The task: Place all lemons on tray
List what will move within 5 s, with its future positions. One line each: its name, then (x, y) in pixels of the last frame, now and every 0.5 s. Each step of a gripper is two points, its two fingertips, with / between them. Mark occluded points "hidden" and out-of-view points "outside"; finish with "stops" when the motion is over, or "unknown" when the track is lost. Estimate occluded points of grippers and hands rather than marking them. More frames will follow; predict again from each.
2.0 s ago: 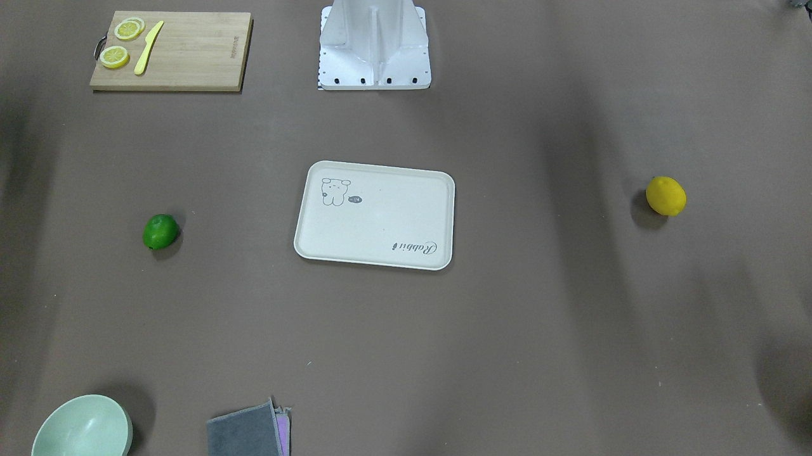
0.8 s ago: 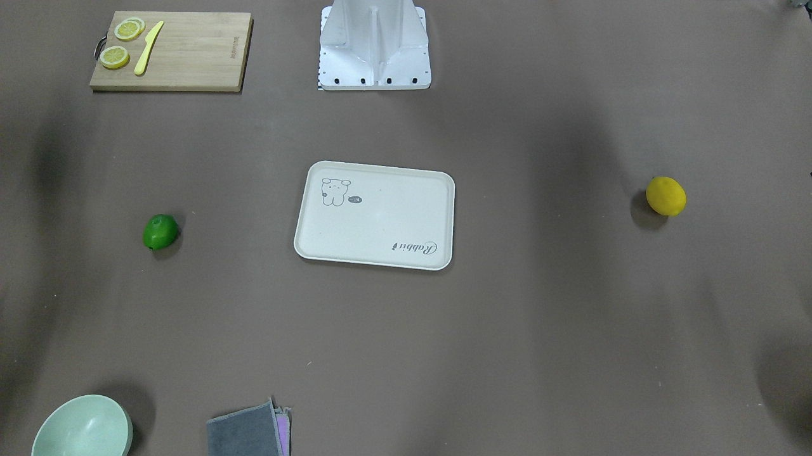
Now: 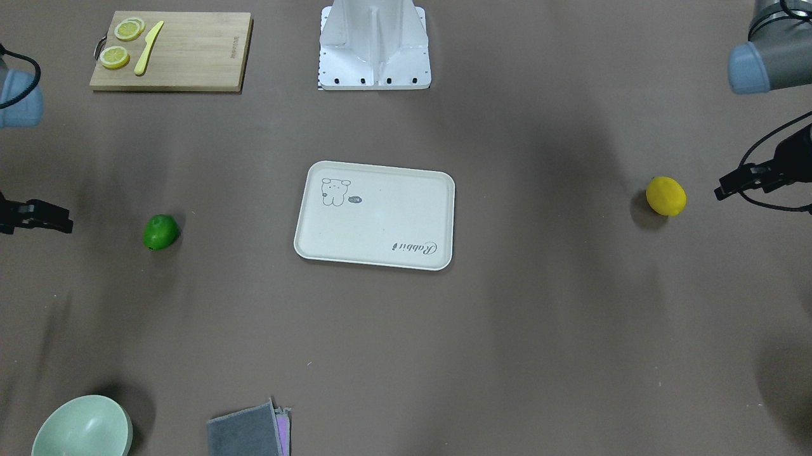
green lime: (160, 232) (160, 232) (160, 232) (160, 232) (160, 232) (169, 231) (193, 227) (217, 224) (261, 213) (297, 209) (315, 214)
yellow lemon: (666, 196) (666, 196) (666, 196) (666, 196) (667, 196) (662, 199) (647, 210) (632, 220) (602, 235) (555, 237) (499, 228)
robot's left gripper: (739, 192)/(698, 198) (715, 190)/(675, 196) (697, 190)/(659, 195) (694, 193)/(657, 199) (686, 196)/(652, 203) (678, 198)/(653, 203) (665, 199)/(640, 202) (650, 222)/(620, 226) (619, 241)/(587, 246) (562, 241)/(529, 248) (503, 230)/(470, 239)
robot's right gripper: (84, 238)/(29, 241) (137, 244)/(85, 247) (165, 235)/(117, 239) (171, 233)/(124, 236) (180, 229)/(137, 232) (178, 229)/(149, 231) (182, 228)/(154, 231) (220, 223)/(192, 226) (279, 206)/(251, 212) (319, 198)/(292, 206) (337, 207)/(312, 217)

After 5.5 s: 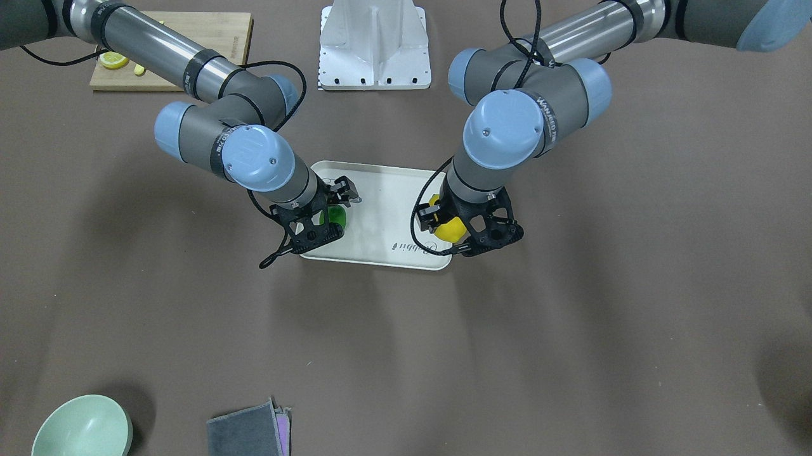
yellow lemon: (448, 219) (435, 207) (421, 195) stops
robot's left gripper: (461, 217)/(430, 227) (435, 199)/(405, 207) (430, 194)/(401, 201) (435, 192)/(403, 199) (463, 202)/(421, 214) (594, 239)/(551, 250) (749, 242)/(705, 248) outside/(780, 202) outside/(810, 158) outside outside
robot's right gripper: (343, 204)/(307, 219) (330, 214)/(287, 231) (298, 230)/(253, 242) (242, 245)/(192, 244) (164, 248)/(113, 246) (92, 230)/(39, 231) (6, 210)/outside outside outside outside outside

